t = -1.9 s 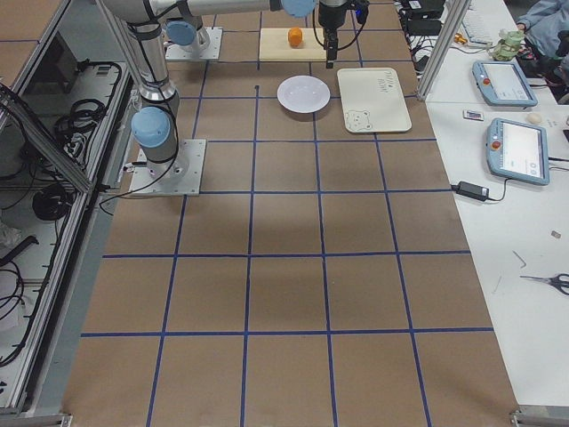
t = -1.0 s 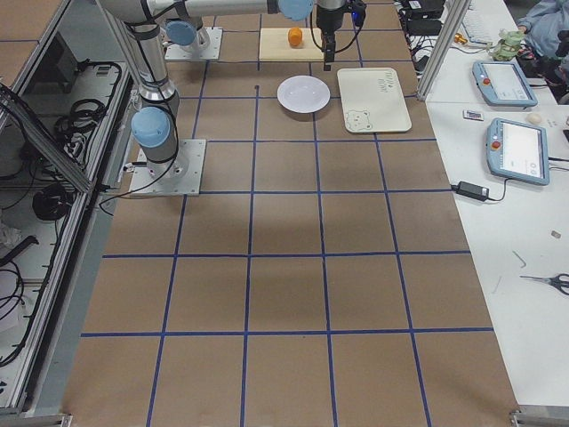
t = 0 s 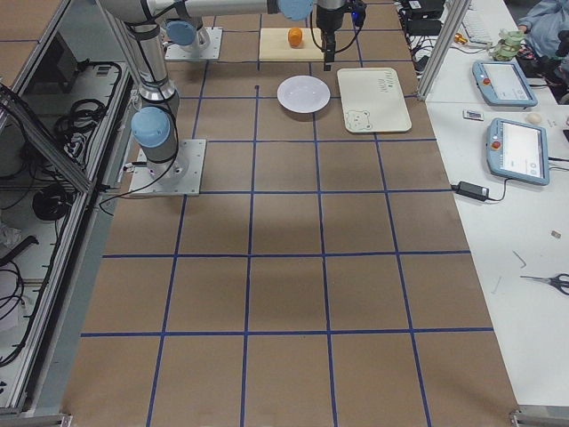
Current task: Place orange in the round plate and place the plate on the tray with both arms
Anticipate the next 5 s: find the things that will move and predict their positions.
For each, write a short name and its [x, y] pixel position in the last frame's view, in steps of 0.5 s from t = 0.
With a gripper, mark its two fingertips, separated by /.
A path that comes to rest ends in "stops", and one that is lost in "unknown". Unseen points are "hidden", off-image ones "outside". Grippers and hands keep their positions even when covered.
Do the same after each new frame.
orange: [295, 36] [295, 36] [295, 36] [295, 36] [295, 36] [295, 36] [295, 36] [301, 33] [305, 42] [306, 63] [307, 78]
robot's left gripper: outside outside outside outside/[299, 3] [293, 14]/[299, 24] [293, 23]/[299, 33] [294, 29]/[300, 38] [298, 31]/[303, 38] [310, 31]/[316, 38] [305, 57]/[313, 64] [304, 76]/[312, 82]

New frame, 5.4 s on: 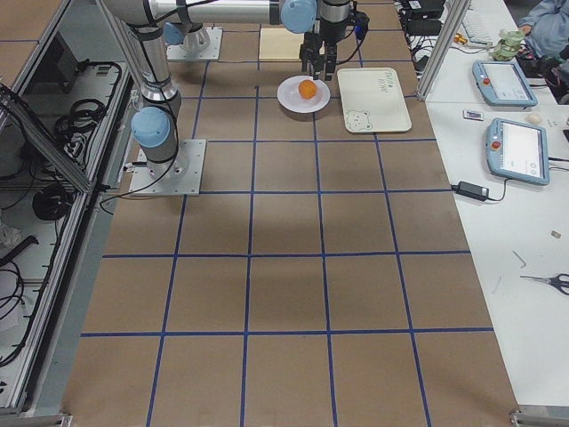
white round plate: [303, 93] [303, 93] [303, 93] [303, 93] [303, 93] [303, 93] [303, 92] [308, 87] [335, 80] [367, 82] [378, 93]
robot's left gripper: [305, 71]/[316, 79] [315, 30]/[321, 42] outside/[323, 1] outside outside outside outside stops
robot's right gripper: [328, 62]/[328, 80] [336, 73]/[335, 93] [325, 84]/[323, 105] [313, 96]/[311, 117] [308, 98]/[305, 119] [305, 96]/[303, 114] [304, 102]/[303, 110] [309, 102]/[308, 104] [332, 93]/[331, 95] [373, 96]/[372, 97] [376, 106]/[376, 108]

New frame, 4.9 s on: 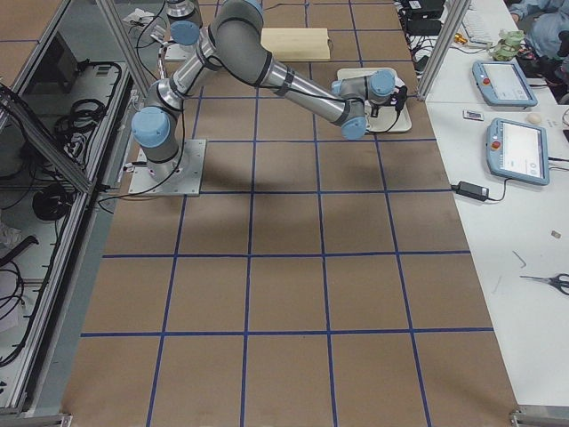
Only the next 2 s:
robot's right gripper: [377, 104]/[377, 106] [377, 104]/[375, 113] [381, 86]/[379, 106] [349, 53]/[351, 71] [330, 54]/[334, 71]

